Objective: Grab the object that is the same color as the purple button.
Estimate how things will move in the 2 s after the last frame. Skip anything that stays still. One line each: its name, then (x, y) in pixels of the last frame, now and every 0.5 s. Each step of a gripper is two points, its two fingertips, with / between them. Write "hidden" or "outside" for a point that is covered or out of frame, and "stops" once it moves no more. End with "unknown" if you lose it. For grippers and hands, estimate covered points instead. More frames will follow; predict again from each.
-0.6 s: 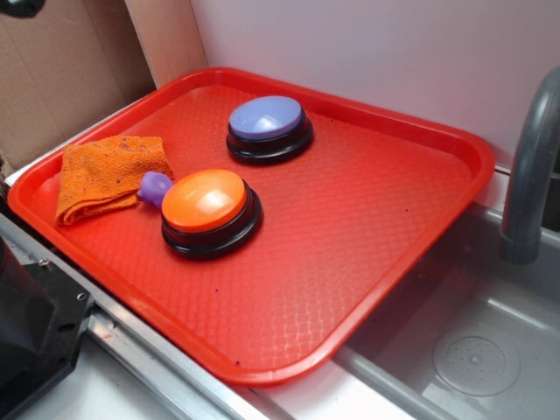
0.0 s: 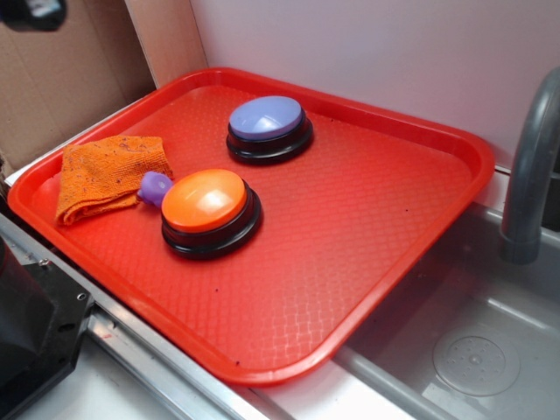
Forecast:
robot's right gripper: outside/(45, 29) (51, 86)/(127, 62) (107, 158)/(168, 123) (136, 205)/(192, 173) (148, 211)/(190, 185)

